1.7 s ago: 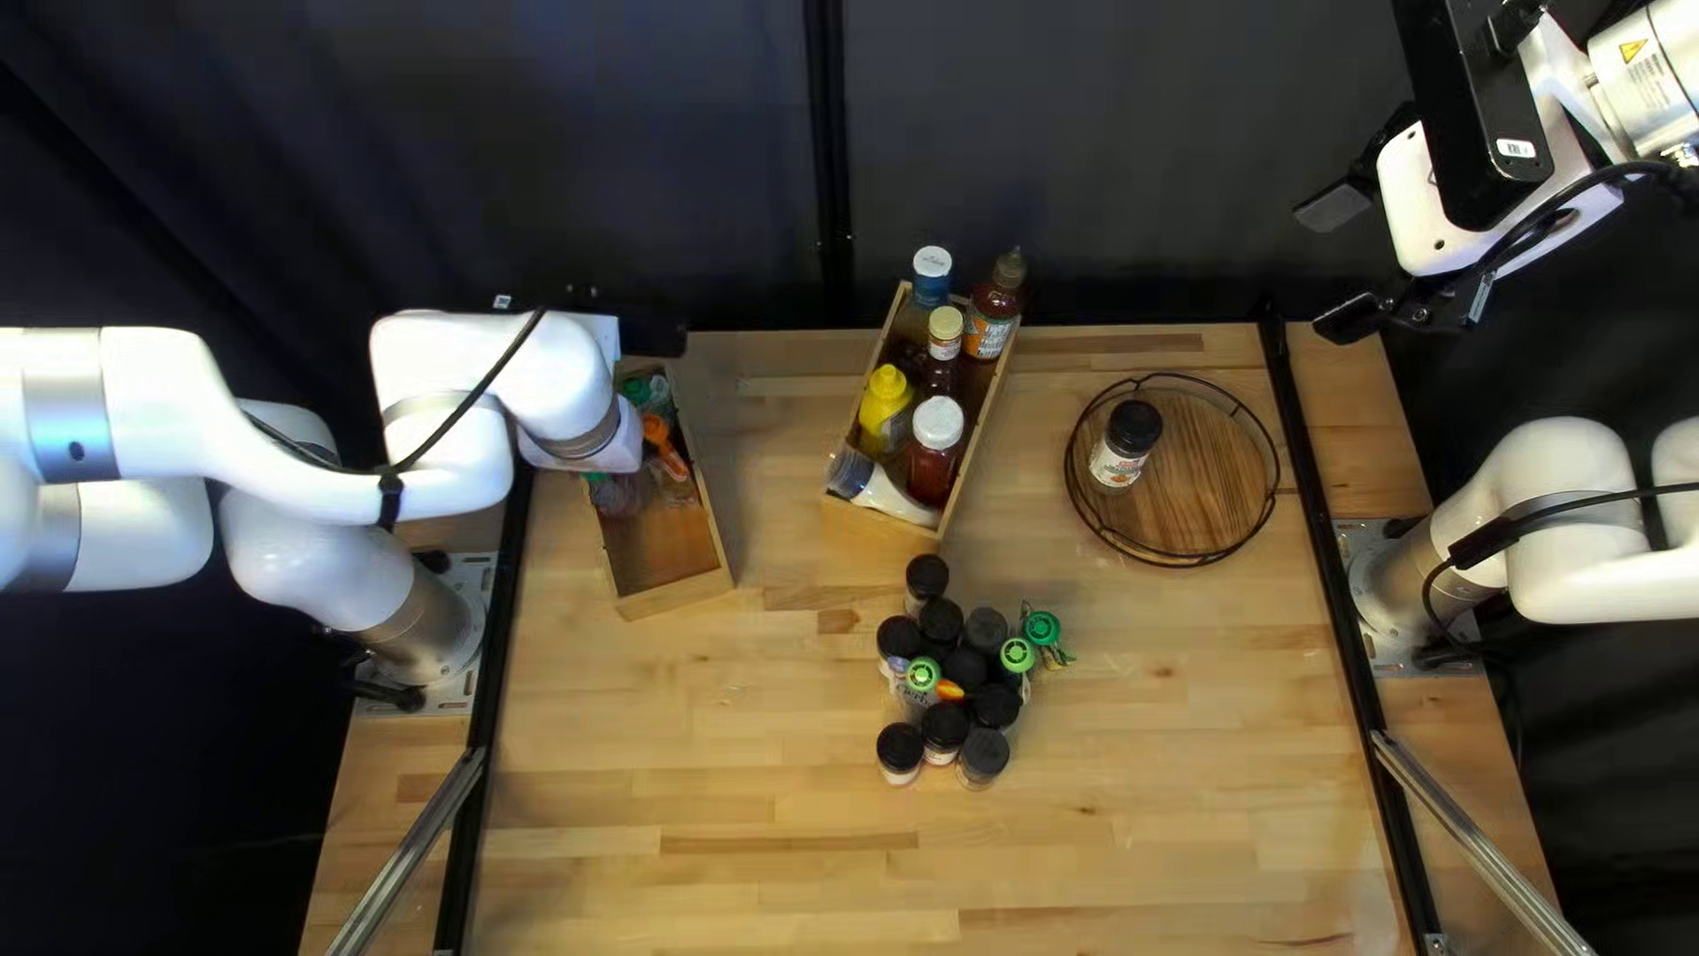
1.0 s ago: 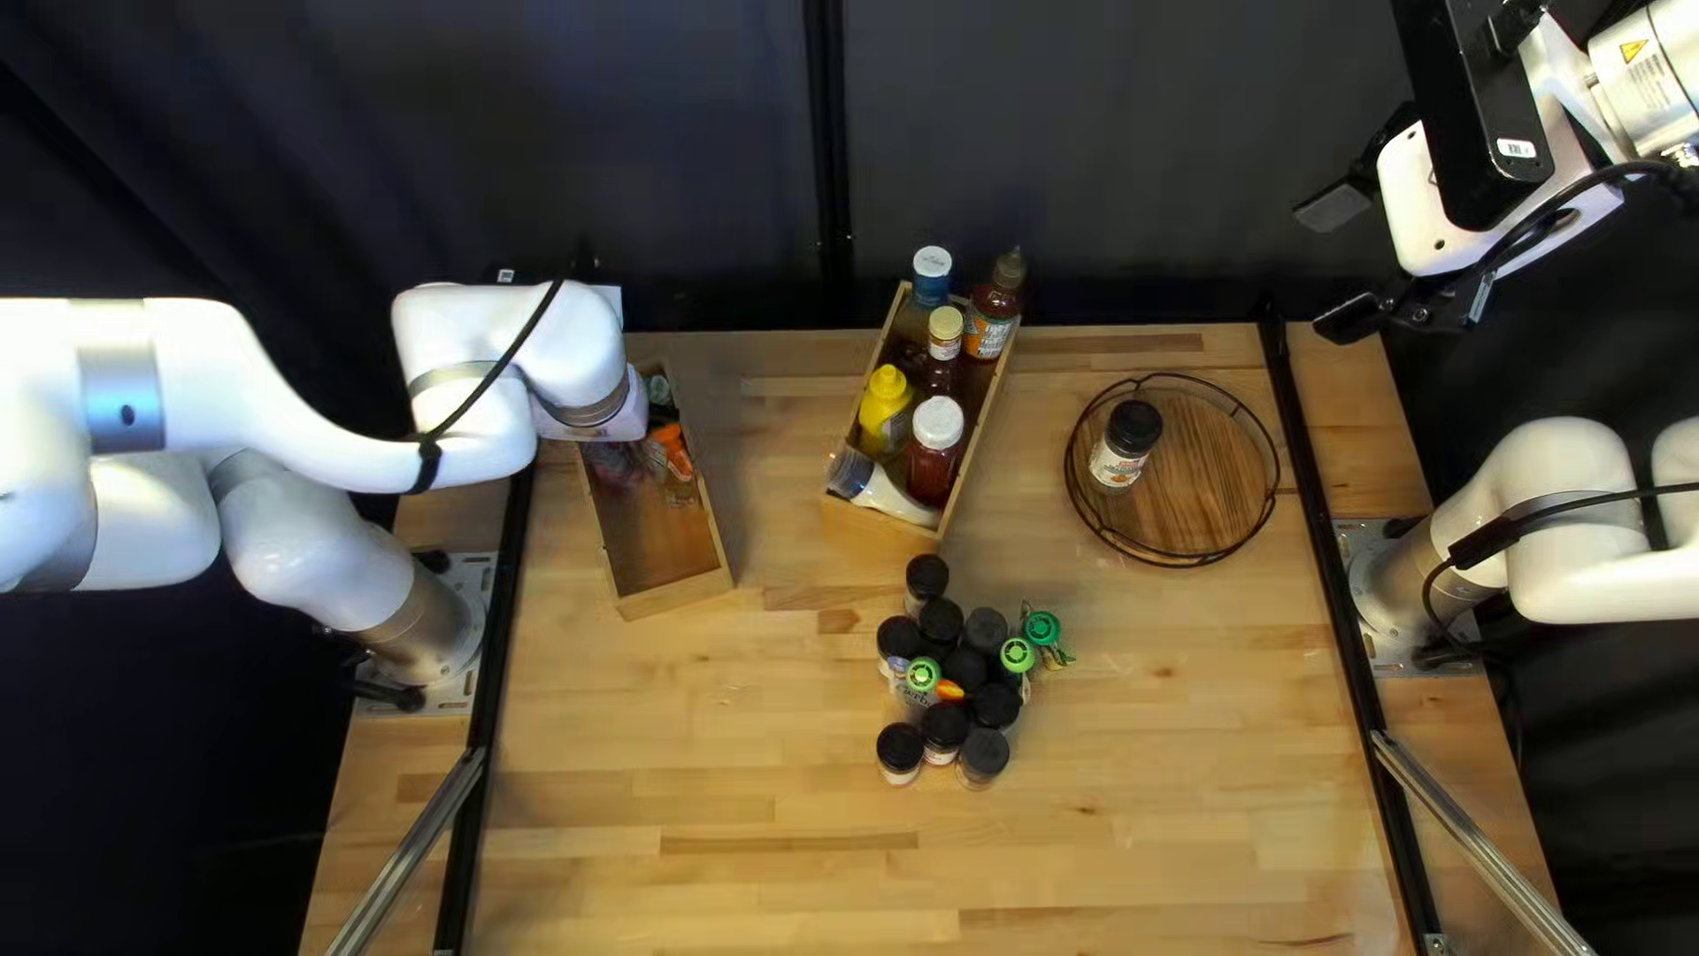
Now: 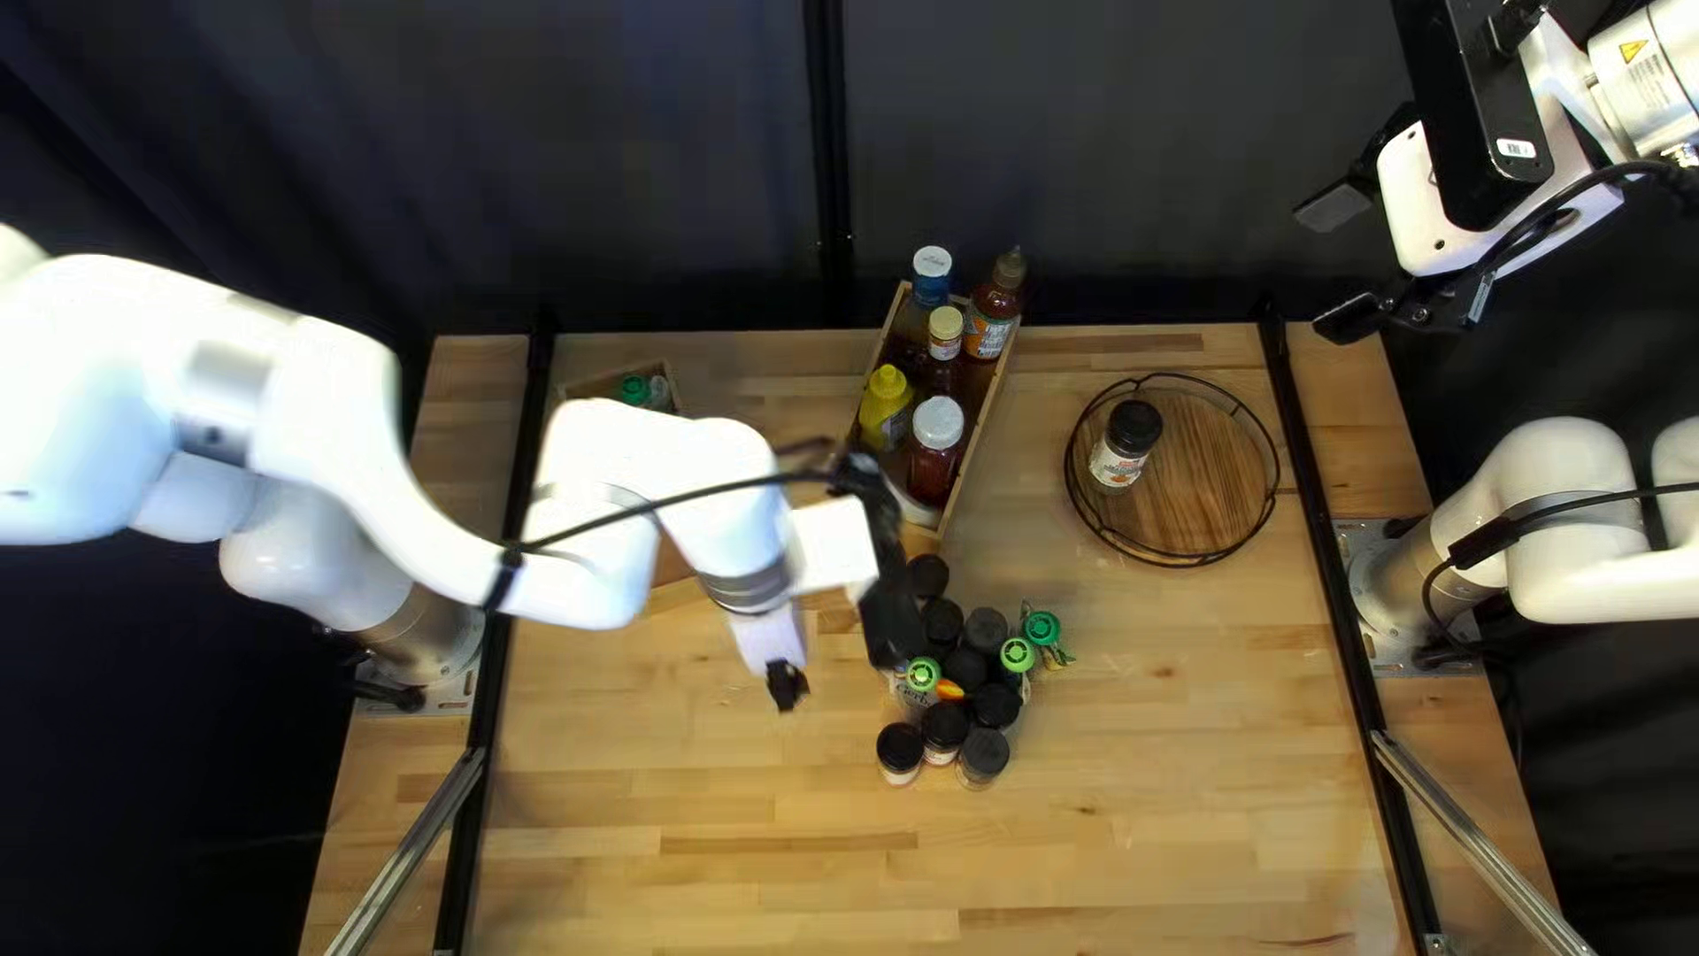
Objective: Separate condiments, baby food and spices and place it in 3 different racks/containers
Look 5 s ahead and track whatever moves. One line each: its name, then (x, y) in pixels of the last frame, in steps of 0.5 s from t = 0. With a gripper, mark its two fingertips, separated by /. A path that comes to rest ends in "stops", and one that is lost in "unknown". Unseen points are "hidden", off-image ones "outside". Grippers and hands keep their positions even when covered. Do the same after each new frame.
left gripper: (783, 709)/(804, 690) (834, 704)/(854, 685) (885, 699)/(904, 680) (863, 677)/(882, 660) (748, 636)/(768, 620) (634, 594)/(655, 581) (590, 542)/(612, 528) (584, 521)/(611, 505) (607, 586)/(646, 567) (753, 629)/(789, 610) (919, 657)/(947, 633)

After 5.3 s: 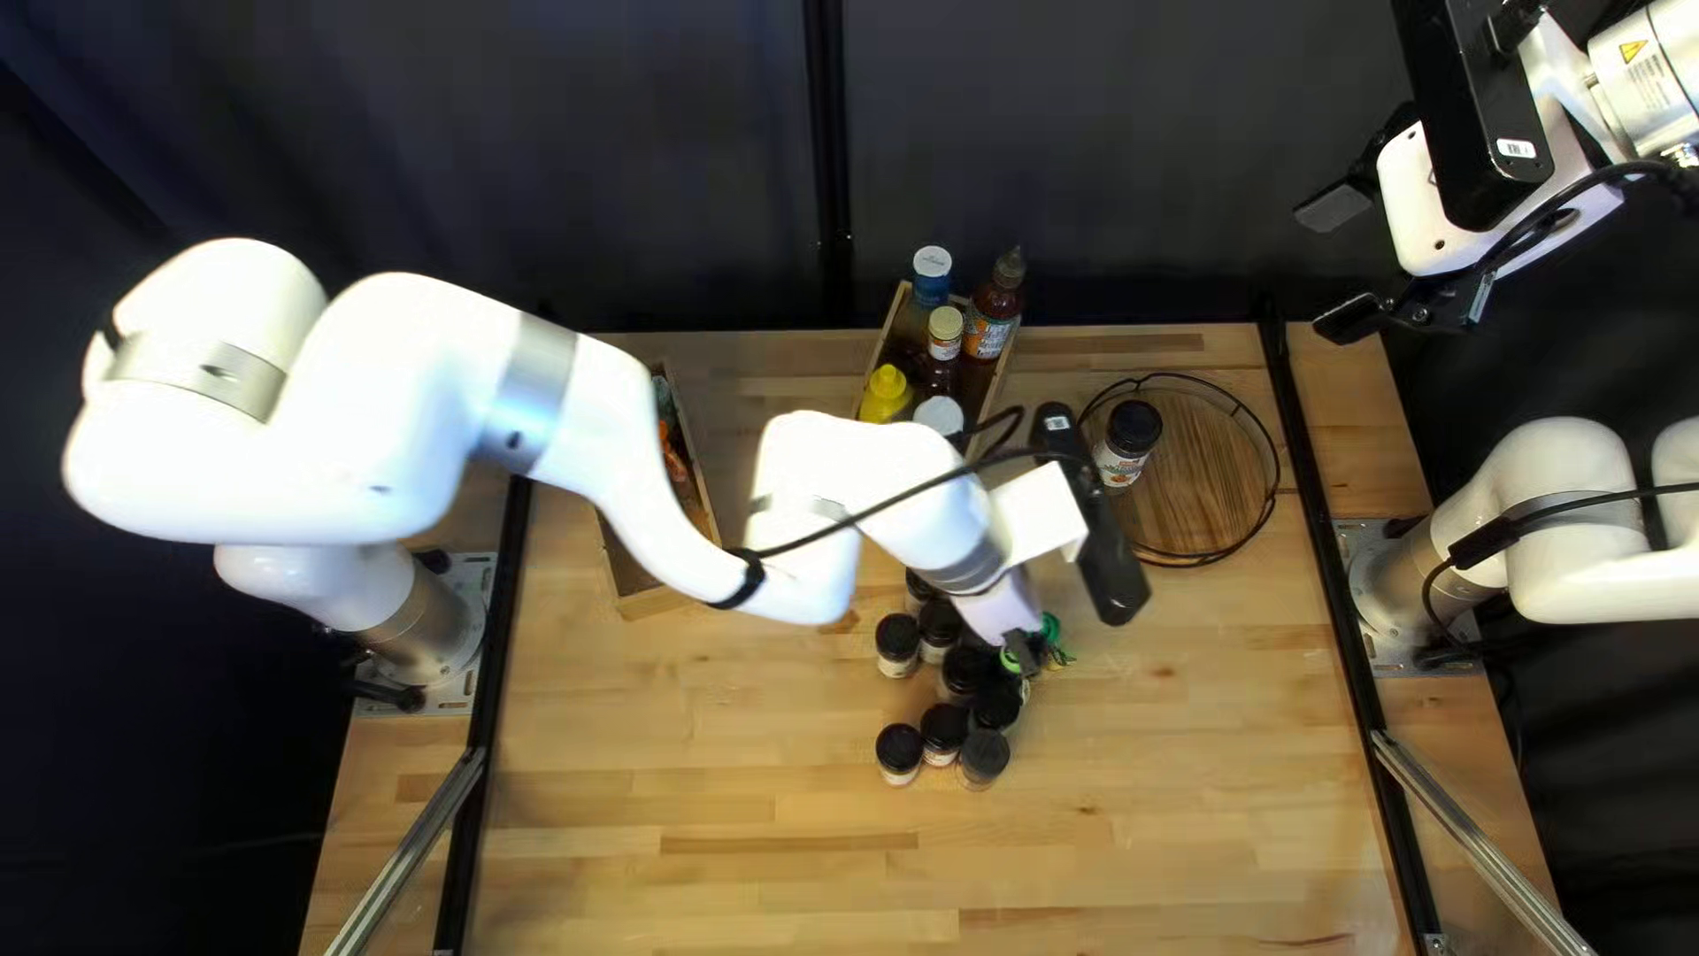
yellow-green pouch with dark green cap: (1041, 640) (1052, 638) (1063, 636) (1054, 611) (964, 590) (804, 563) (717, 551) (677, 524) (666, 505) (664, 505) hidden
left gripper: (1025, 675)/(1049, 648) (1052, 664)/(1068, 641) (1079, 654)/(1088, 633) (1071, 620)/(1080, 601) (974, 580)/(989, 561) (798, 566)/(818, 547) (704, 556)/(721, 538) (659, 530)/(673, 514) (650, 510)/(664, 494) (658, 541)/(682, 517) (757, 624)/(794, 603)

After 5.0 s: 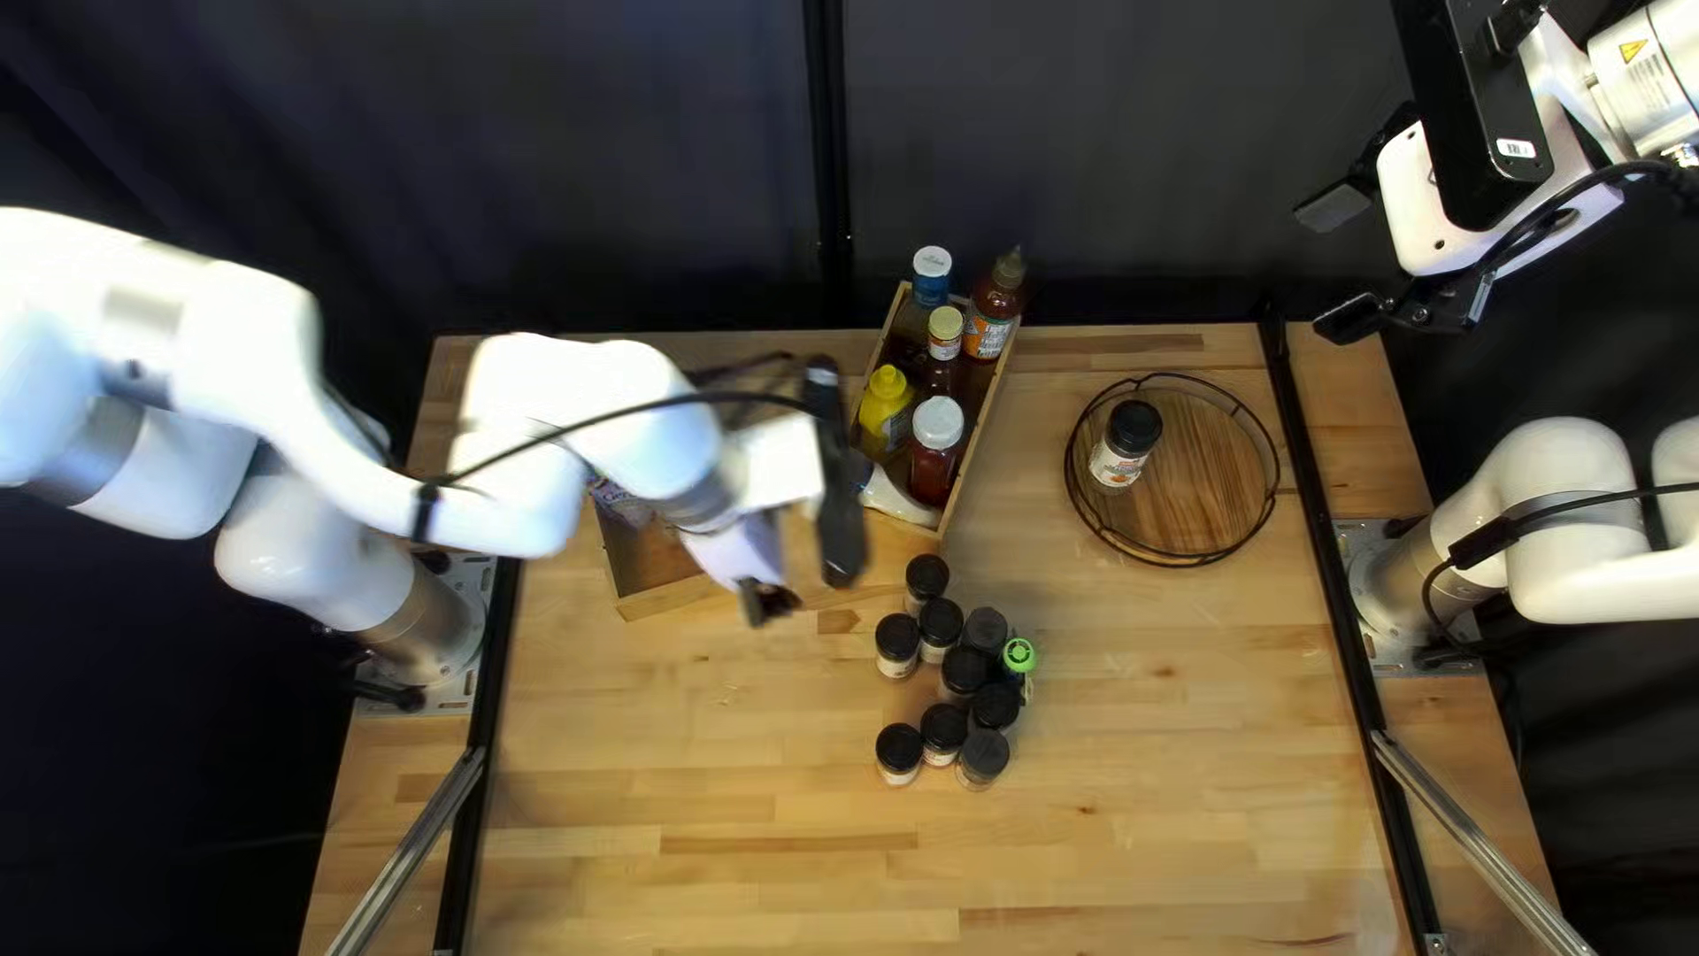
pouch with light green cap: (1014, 667) (1014, 667) (1014, 667) (1011, 663) (998, 643) (984, 623) (876, 620) (710, 621) (656, 584) (636, 548) (635, 535)
left gripper: (757, 624)/(794, 603) (910, 695)/(945, 671) (987, 715)/(1013, 689) (995, 713)/(1019, 687) (981, 680)/(1003, 656) (966, 647)/(988, 625) (851, 645)/(871, 624) (679, 660)/(695, 638) (623, 617)/(639, 598) (604, 574)/(620, 555) (609, 562)/(631, 540)

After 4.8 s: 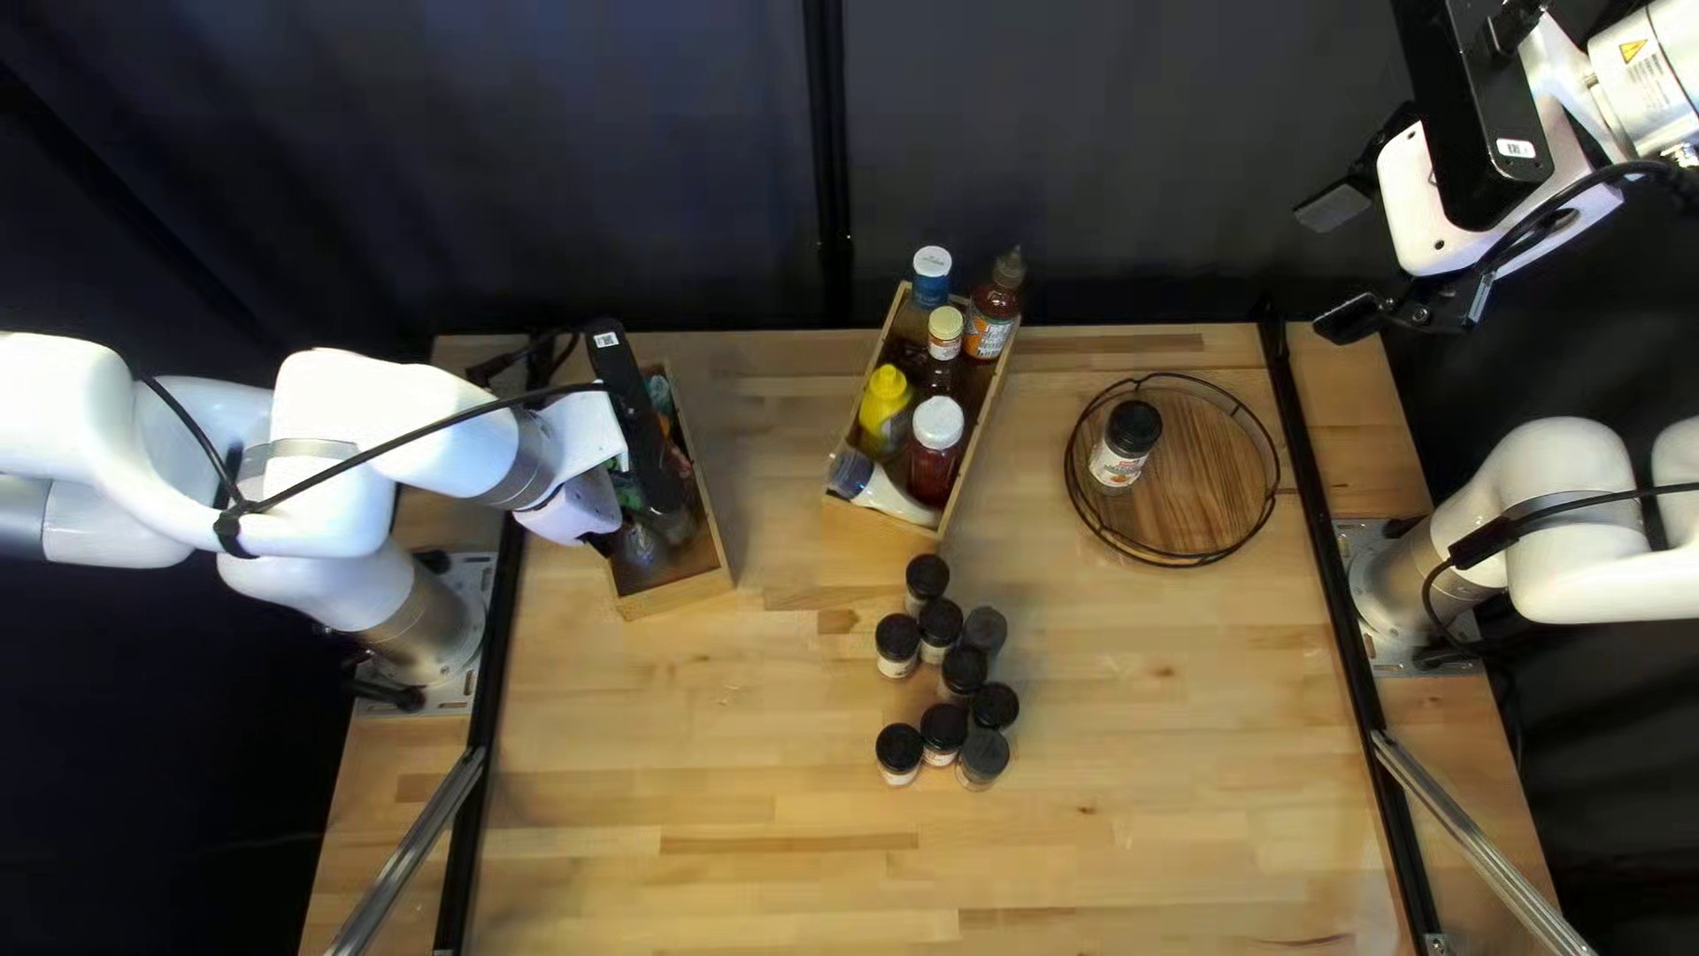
left gripper: (608, 555)/(624, 536) (611, 570)/(639, 544) (646, 584)/(689, 562) (668, 521)/(732, 508) (611, 434)/(697, 424) (502, 398)/(613, 393) (479, 398)/(593, 393) stops
right gripper: (1319, 329)/(1301, 218) (1319, 329)/(1301, 218) (1319, 329)/(1301, 218) (1319, 329)/(1301, 218) (1319, 329)/(1301, 218) (1319, 329)/(1301, 218) (1319, 329)/(1301, 218) (1319, 329)/(1301, 218) (1319, 329)/(1301, 218) (1313, 332)/(1294, 221) (1250, 369)/(1229, 259)

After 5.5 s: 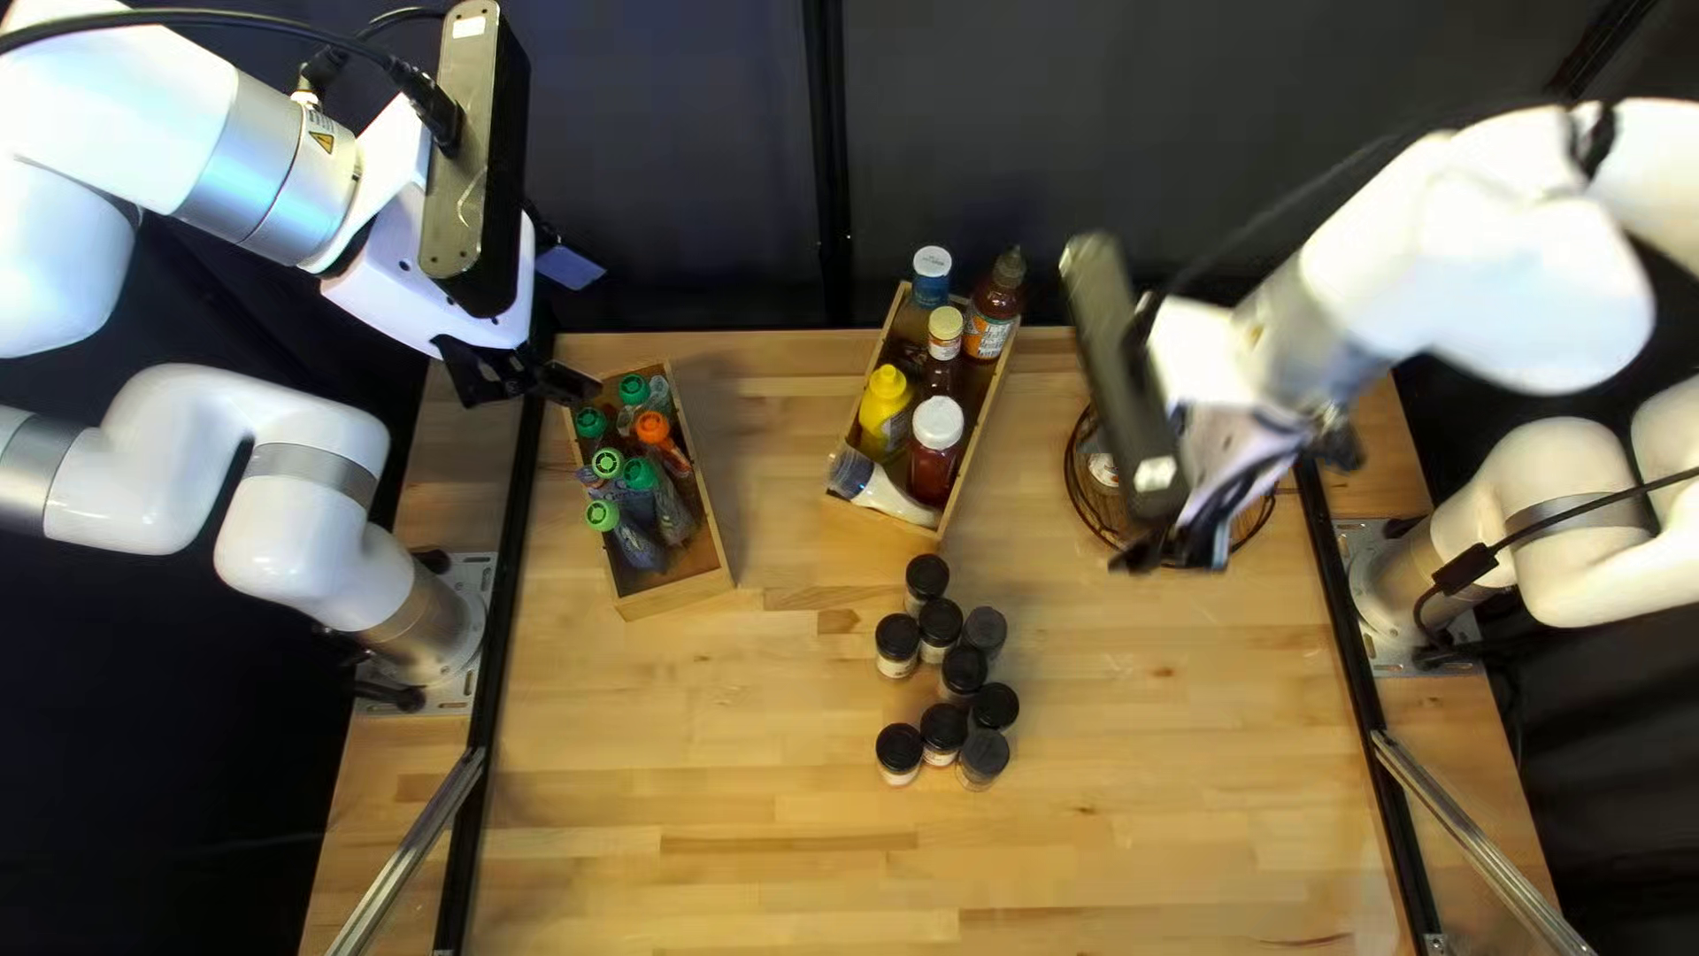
spice jar with grey lid: (982, 637) (982, 637) (982, 637) (982, 637) (982, 637) (982, 637) (1018, 621) (1093, 588) (1149, 524) (1153, 498) (1141, 494)
right gripper: (1115, 563)/(1094, 467) (1115, 669)/(1080, 582) (1105, 652)/(1064, 575) (1059, 644)/(1020, 575) (1018, 657)/(981, 599) (1008, 655)/(978, 609) (1036, 636)/(1012, 595) (1104, 599)/(1085, 557) (1151, 534)/(1148, 489) (1151, 510)/(1162, 465) (1136, 507)/(1152, 464)

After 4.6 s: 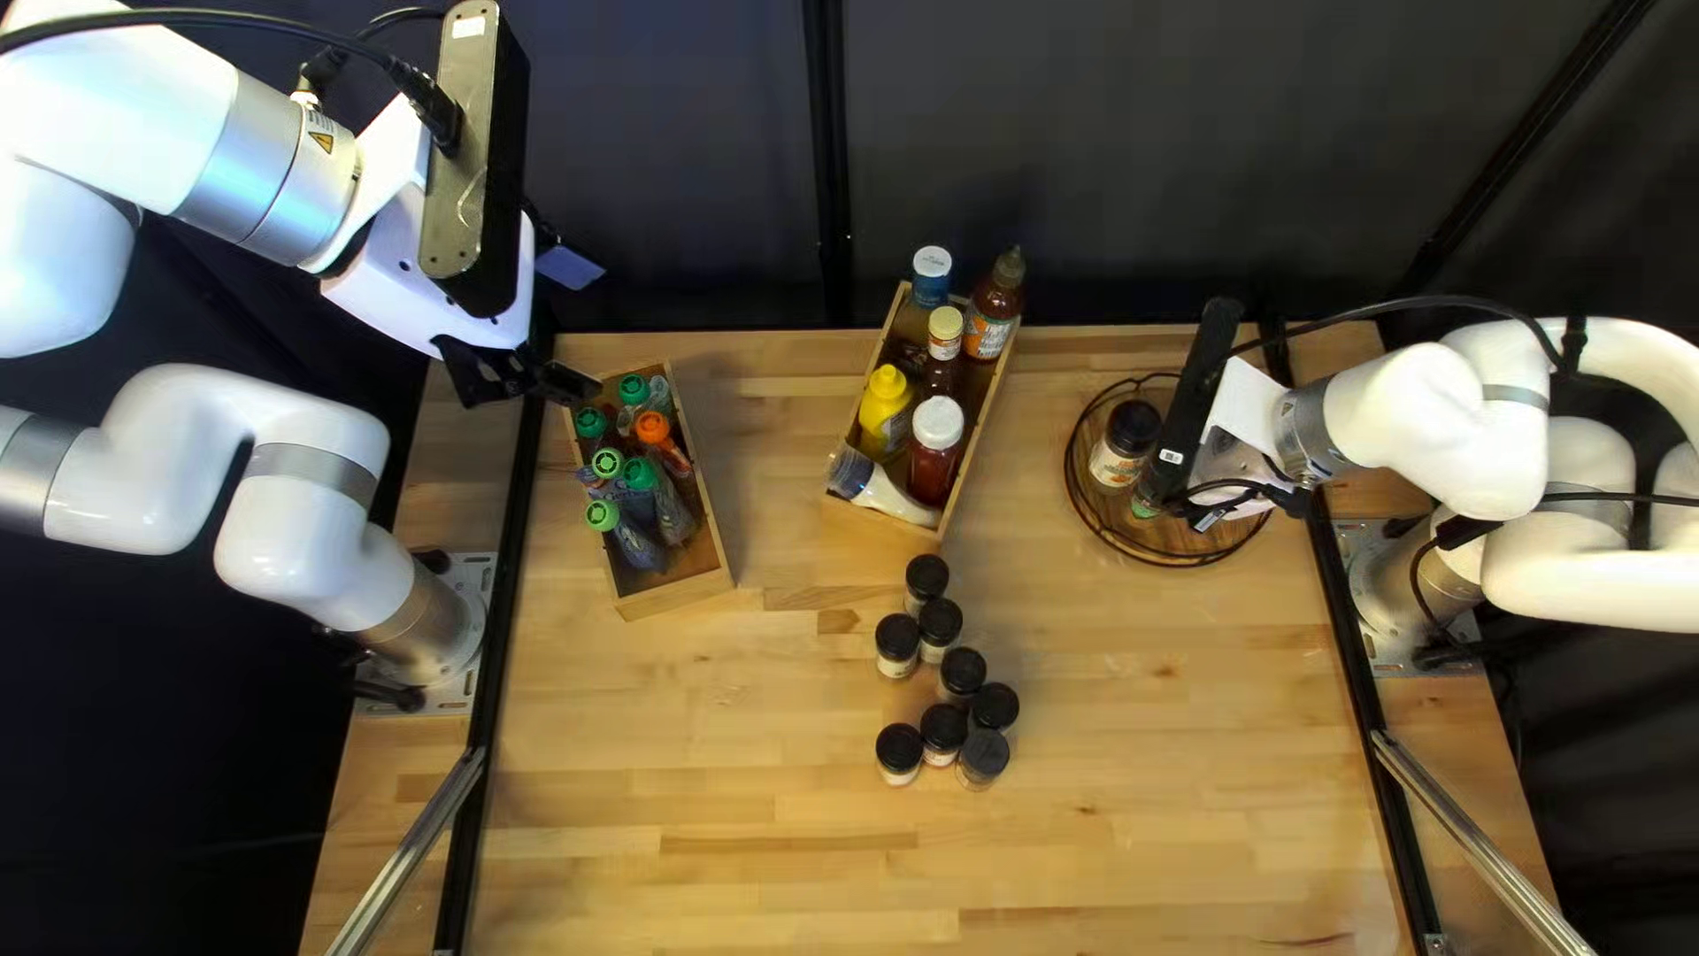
spice jar with black lid: (993, 712) (993, 712) (993, 712) (993, 712) (993, 712) (993, 712) (993, 712) (993, 712) hidden hidden (1030, 684)
right gripper: (1150, 507)/(1163, 462) (1133, 507)/(1149, 465) (1131, 507)/(1147, 465) (1125, 523)/(1150, 454) (1103, 594)/(1110, 523) (1080, 665)/(1069, 591) (1047, 713)/(1029, 641) (1006, 741)/(990, 673) (980, 738)/(965, 681) (989, 733)/(978, 688) (1042, 700)/(1031, 653)

